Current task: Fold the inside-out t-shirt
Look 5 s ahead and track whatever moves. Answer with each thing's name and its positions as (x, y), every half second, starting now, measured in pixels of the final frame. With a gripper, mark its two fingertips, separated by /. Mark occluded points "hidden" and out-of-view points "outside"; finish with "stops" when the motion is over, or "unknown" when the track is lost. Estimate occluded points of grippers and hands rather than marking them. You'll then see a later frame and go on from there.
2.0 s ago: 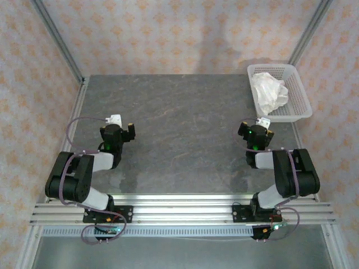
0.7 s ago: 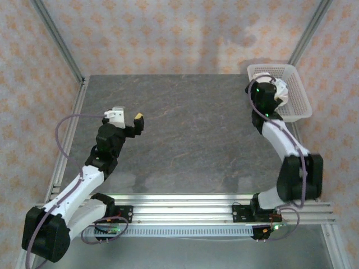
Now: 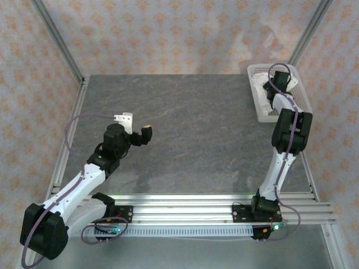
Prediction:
white t-shirt: (269, 92) (265, 89) (244, 81) (208, 73) (178, 118) (166, 136) (165, 135) (165, 135) (166, 123) (159, 137) (154, 151)
white plastic basket: (279, 92) (274, 91) (262, 89) (254, 89) (254, 89) (262, 90) (269, 91) stops
robot's left gripper: (128, 124)/(148, 126) (131, 123)/(151, 125) (133, 124)/(152, 126) (134, 124)/(153, 126) (117, 121)/(137, 119) (118, 130)/(138, 127) (124, 136)/(144, 131) (135, 119)/(149, 112) (142, 91)/(142, 91) (143, 108)/(143, 108) (103, 133)/(121, 125)
robot's right gripper: (272, 85)/(285, 97) (264, 90)/(265, 90) (246, 66)/(246, 67) (192, 60)/(193, 60) (178, 58)/(178, 57) (210, 98)/(219, 101) (218, 103)/(227, 108) (178, 124)/(187, 125) (190, 106)/(190, 106) (183, 147)/(184, 147) (194, 121)/(204, 123)

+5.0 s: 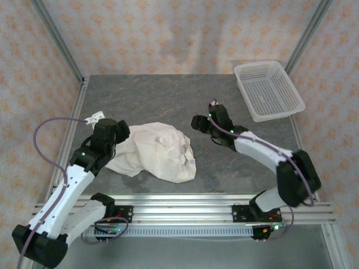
white t-shirt: (154, 151) (154, 151) (168, 140) (170, 140) (171, 141) (144, 140) (142, 149) (141, 145) (155, 125) (166, 123) (174, 132)
robot's left gripper: (104, 133)/(121, 125) (106, 152)/(119, 140) (130, 141)/(141, 132) (153, 146)/(161, 141) (157, 139)/(157, 139) (109, 122)/(109, 122) (98, 138)/(98, 138) (86, 115)/(86, 115) (53, 88)/(53, 88) (110, 110)/(112, 110) (116, 133)/(123, 128)
robot's right gripper: (194, 121)/(204, 124) (181, 142)/(181, 142) (189, 121)/(189, 121) (190, 121)/(190, 121) (192, 122)/(192, 122) (170, 136)/(175, 135) (178, 142)/(188, 141) (195, 117)/(195, 117) (258, 93)/(258, 93) (240, 101)/(240, 101) (238, 115)/(238, 115)

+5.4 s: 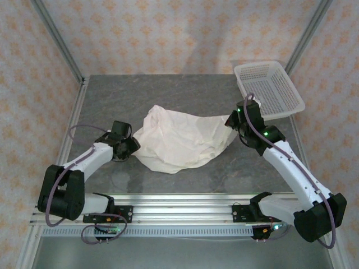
white t-shirt: (181, 140) (180, 140) (180, 140) (180, 140) (181, 140) (181, 140) (175, 113) (166, 126) (172, 139) (180, 147) (181, 147)
robot's left gripper: (129, 151)/(136, 146) (133, 146)/(133, 146) (126, 148)/(133, 143) (127, 154)/(134, 149) (130, 152)/(134, 149) (130, 147)/(130, 147) (82, 77)/(82, 77) (13, 89)/(13, 89) (75, 66)/(75, 66) (94, 78)/(105, 67) (137, 133)/(147, 128)
robot's right gripper: (235, 116)/(235, 116) (235, 116)/(235, 116) (235, 116)/(235, 116) (234, 116)/(234, 116) (234, 116)/(234, 116) (234, 116)/(234, 116) (256, 89)/(256, 89) (283, 86)/(283, 86) (242, 55)/(242, 55) (212, 55)/(223, 63) (214, 132)/(223, 137)

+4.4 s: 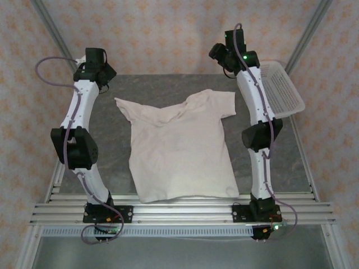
white t-shirt: (180, 147) (181, 147) (181, 147) (180, 138) (180, 133) stops
robot's left gripper: (96, 82)/(107, 72) (127, 111)/(139, 105) (153, 143)/(153, 143) (150, 120)/(150, 120) (148, 109)/(155, 107) (174, 153)/(182, 166) (176, 158)/(183, 174) stops
robot's right gripper: (213, 53)/(224, 61) (211, 113)/(222, 118) (217, 144)/(217, 144) (211, 124)/(211, 124) (220, 119)/(222, 121) (231, 167)/(238, 172) (229, 169)/(234, 174) (228, 167)/(232, 170) (224, 167)/(227, 170) (224, 170)/(230, 175) (225, 169)/(229, 173)

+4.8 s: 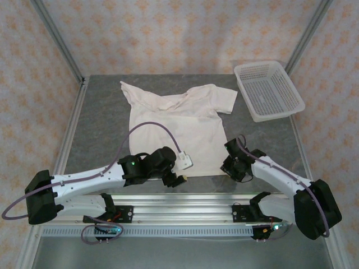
robot's left gripper: (178, 160)/(185, 176) (177, 160)/(184, 176) (176, 159)/(183, 175) (176, 160)/(183, 176) (177, 159)/(185, 175) (189, 161)/(196, 176) (195, 153)/(204, 164) (168, 145)/(179, 152) (169, 151)/(169, 151) (169, 139)/(169, 139) (171, 131)/(171, 131)
robot's right gripper: (225, 170)/(229, 173) (226, 170)/(231, 175) (227, 171)/(231, 174) (227, 170)/(230, 173) (228, 169)/(228, 169) (229, 157)/(229, 157) (230, 155)/(230, 155) (231, 155)/(231, 155) (230, 154)/(231, 155) (188, 154)/(188, 154) (176, 136)/(176, 136)

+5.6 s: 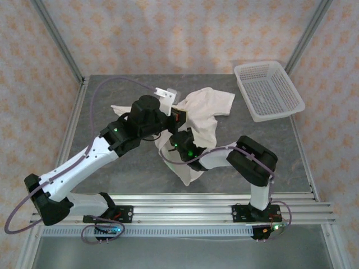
white t-shirt: (183, 128) (186, 121) (183, 126) (177, 133) (175, 135) (175, 143) (175, 146) (175, 142) (178, 145) stops
robot's left gripper: (186, 112)/(186, 112) (190, 111)/(190, 111) (202, 126)/(202, 126) (198, 136)/(198, 136) (219, 140)/(219, 140) (203, 145)/(203, 145) (140, 108)/(140, 108) (128, 138)/(128, 138) (117, 121)/(129, 116) (167, 124)/(179, 129) (178, 119)/(178, 119)
robot's right gripper: (178, 124)/(178, 124) (175, 119)/(175, 119) (172, 113)/(172, 113) (171, 125)/(181, 124) (158, 130)/(173, 126) (169, 133)/(169, 133) (175, 142)/(175, 142) (183, 118)/(183, 118) (196, 106)/(196, 106) (190, 108)/(190, 108) (193, 108)/(193, 108)

